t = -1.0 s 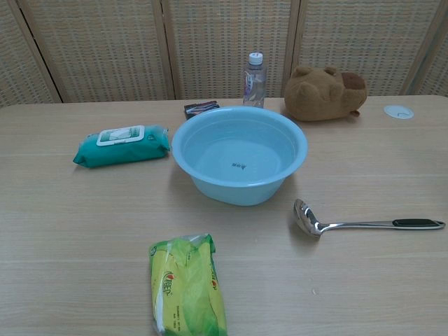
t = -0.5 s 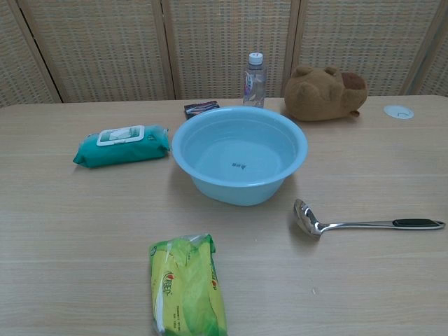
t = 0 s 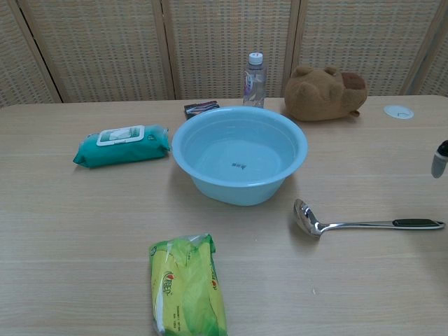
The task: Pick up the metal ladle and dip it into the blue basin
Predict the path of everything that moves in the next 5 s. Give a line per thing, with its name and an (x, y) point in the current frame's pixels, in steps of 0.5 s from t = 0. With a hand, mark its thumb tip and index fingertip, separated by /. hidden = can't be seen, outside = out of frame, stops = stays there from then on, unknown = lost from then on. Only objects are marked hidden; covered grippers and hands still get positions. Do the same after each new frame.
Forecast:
metal ladle with black handle: (361, 223) (361, 223) (361, 223) (361, 223) (361, 223) (361, 221) (359, 202) (344, 162) (306, 116) (279, 107) (276, 120)
grey robot hand: (447, 203)/(436, 175) (404, 214)/(394, 195) (406, 226)/(397, 209) (404, 230)/(395, 215) (403, 231)/(394, 218) (403, 224)/(396, 213) (415, 197)/(407, 185) (402, 147)/(393, 135) (356, 92)/(349, 82) (320, 76)/(314, 68) (311, 82)/(304, 76)

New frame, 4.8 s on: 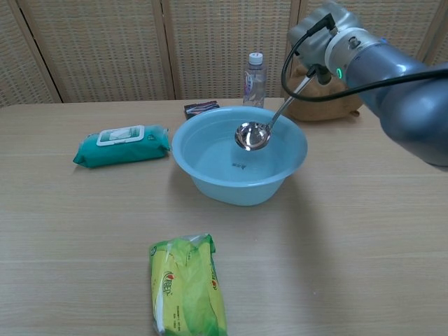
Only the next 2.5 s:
metal ladle with black handle: (276, 116) (278, 126) (275, 137) (271, 146) (277, 125) (281, 108)
grey robot hand: (315, 77)/(309, 70) (304, 90)/(298, 84) (302, 108)/(296, 101) (311, 116)/(305, 108) (318, 101)/(313, 92) (322, 89)/(317, 79)

